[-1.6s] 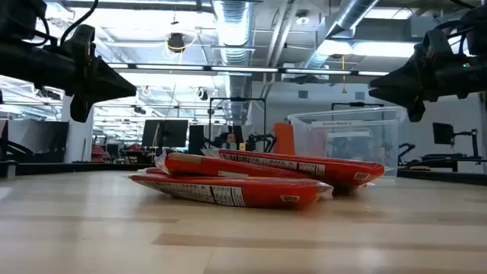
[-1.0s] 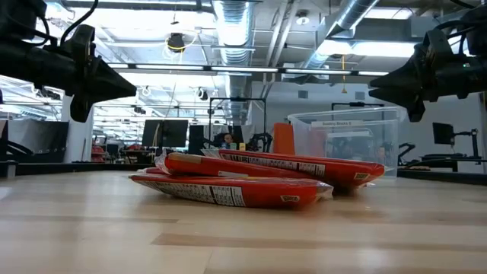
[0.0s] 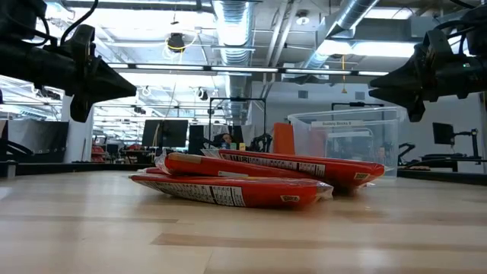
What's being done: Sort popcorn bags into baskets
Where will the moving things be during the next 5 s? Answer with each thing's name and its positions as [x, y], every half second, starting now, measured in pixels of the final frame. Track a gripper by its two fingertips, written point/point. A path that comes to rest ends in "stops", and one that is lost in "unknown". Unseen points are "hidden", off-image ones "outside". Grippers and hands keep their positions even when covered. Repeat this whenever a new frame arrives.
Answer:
robot's left gripper: [135, 89]/[135, 87] [135, 89]/[135, 88] [132, 91]/[133, 89] [132, 63]/[132, 51] [145, 56]/[155, 33] [152, 65]/[162, 43] [155, 67]/[163, 47] [164, 91]/[173, 72] [172, 102]/[182, 86] [173, 112]/[184, 99] [173, 116]/[183, 102]
robot's right gripper: [371, 88]/[370, 98] [370, 86]/[370, 98] [370, 78]/[370, 94] outside [364, 16]/[358, 40] [305, 43]/[299, 62] outside/[275, 17] [278, 23]/[272, 33] [273, 116]/[263, 116] [276, 161]/[266, 151] [274, 159]/[265, 151]

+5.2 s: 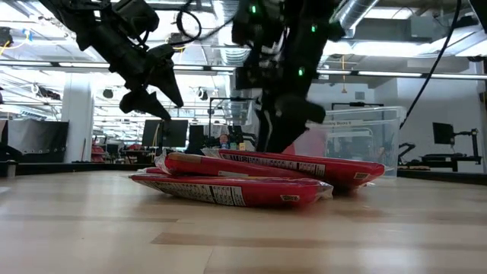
red popcorn bag: hidden hidden [270, 161] [293, 110] [319, 86] [339, 105] [343, 125] hidden hidden hidden hidden
robot's left gripper: [172, 116]/[183, 102] [172, 116]/[183, 103] [172, 116]/[183, 103] [172, 116]/[183, 104] [170, 117]/[182, 106] [169, 117]/[182, 107] [169, 117]/[182, 107] [169, 117]/[182, 107] [169, 117]/[181, 107] [160, 123]/[173, 115] [159, 166]/[168, 165]
robot's right gripper: [267, 165]/[260, 155] [277, 178]/[272, 168] [276, 168]/[276, 167] [269, 89]/[269, 89] [328, 82]/[328, 82] [341, 104]/[342, 104] [342, 119]/[342, 119] [340, 119]/[343, 117] [261, 76]/[265, 77] [222, 129]/[227, 125] [230, 123]/[236, 121]

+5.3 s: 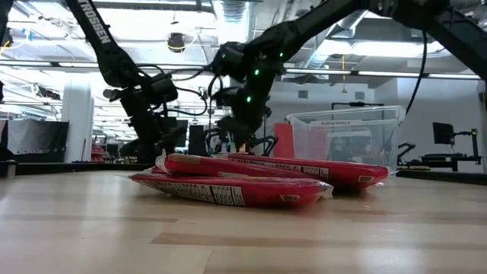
red popcorn bag: [231, 190] [231, 190] [231, 190] [231, 190] [231, 190] [231, 190] [231, 190] [231, 190] [213, 200] [182, 216] [177, 218]
red popcorn bag: [232, 168] [232, 168] [232, 169] [232, 170] [232, 170] [232, 170] [232, 170] [232, 170] [209, 172] [171, 176] [167, 175]
red popcorn bag: [304, 171] [304, 171] [307, 172] [308, 173] [308, 173] [308, 173] [308, 173] [308, 173] [339, 178] [390, 189] [399, 193]
red popcorn bag: [184, 174] [184, 174] [170, 174] [156, 175] [148, 175] [148, 175] [148, 175] [148, 175] [148, 175] hidden hidden
robot's left gripper: [164, 170]/[169, 169] [155, 175]/[160, 174] [149, 181]/[154, 179] [138, 158]/[143, 155] [167, 137]/[173, 133] [207, 128]/[213, 123] [249, 94]/[252, 85] [249, 140]/[250, 140] [275, 191]/[275, 191] [287, 160]/[287, 160] [260, 93]/[260, 93]
robot's right gripper: [237, 148]/[238, 148] [246, 169]/[246, 169] [225, 175]/[226, 176] [278, 124]/[278, 125] [374, 154]/[374, 154] [357, 106]/[358, 106] [344, 35]/[344, 36] [365, 57]/[365, 58] [376, 51]/[376, 52] [414, 99]/[410, 105] [470, 189]/[415, 178]

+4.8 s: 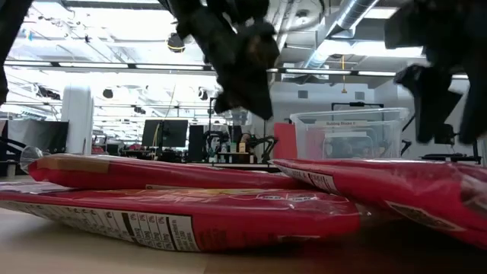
red popcorn bag: hidden hidden hidden [422, 143] [361, 71] [328, 46] [339, 88] [340, 122] [344, 144] [346, 161] hidden
robot's left gripper: [270, 111]/[270, 111] [246, 94]/[246, 94] [239, 98]/[239, 98] [231, 84]/[231, 84] [220, 79]/[220, 79] [218, 81]/[218, 81] [217, 82]/[217, 82] [218, 83]/[218, 83] [217, 83]/[217, 83] [216, 84]/[216, 84] [206, 49]/[206, 49]
robot's right gripper: [460, 148]/[418, 144] [468, 214]/[420, 207] [427, 205]/[425, 205] [392, 141]/[392, 141] [336, 64]/[336, 64] [319, 37]/[319, 37] [340, 83]/[341, 83] [339, 113]/[339, 113] [346, 137]/[346, 137] [345, 135]/[347, 134] [322, 46]/[322, 57]

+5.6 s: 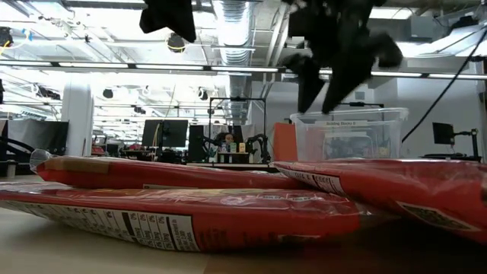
red popcorn bag: hidden hidden [282, 177] [283, 139] [284, 96] [293, 75] [307, 71] [328, 80] [347, 96] [352, 121] [351, 139]
robot's left gripper: [195, 38]/[195, 38] [183, 41]/[183, 41] [182, 43]/[182, 43] [179, 44]/[179, 44] stops
robot's right gripper: [324, 116]/[300, 114] [320, 188]/[291, 180] [307, 192]/[306, 192] [285, 129]/[285, 129] [283, 67]/[283, 67] [293, 44]/[293, 44] [309, 46]/[309, 46] [330, 68]/[330, 68] [346, 78]/[346, 78] [348, 104]/[348, 104] [355, 127]/[355, 127]

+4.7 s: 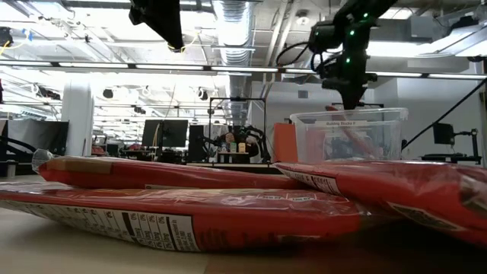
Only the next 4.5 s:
red popcorn bag: [352, 133] [350, 143] [348, 152] [346, 160] stops
red popcorn bag: hidden hidden hidden hidden hidden [239, 174] [247, 174] [247, 174] [246, 169] [259, 123]
robot's left gripper: [182, 46]/[182, 46] [179, 47]/[179, 47] [179, 47]/[179, 47] [122, 88]/[123, 88] [129, 169]/[134, 169] [181, 195]/[186, 192] [190, 194]/[195, 191] [191, 193]/[196, 190] [192, 185]/[197, 181] [191, 92]/[194, 84]
robot's right gripper: [348, 115]/[348, 115] [351, 130]/[352, 130] [340, 130]/[344, 127] [315, 71]/[317, 73] [311, 67]/[312, 70] [283, 81]/[283, 86] [265, 155]/[264, 156] [270, 184]/[268, 187] [270, 177]/[270, 177] [275, 121]/[275, 121]

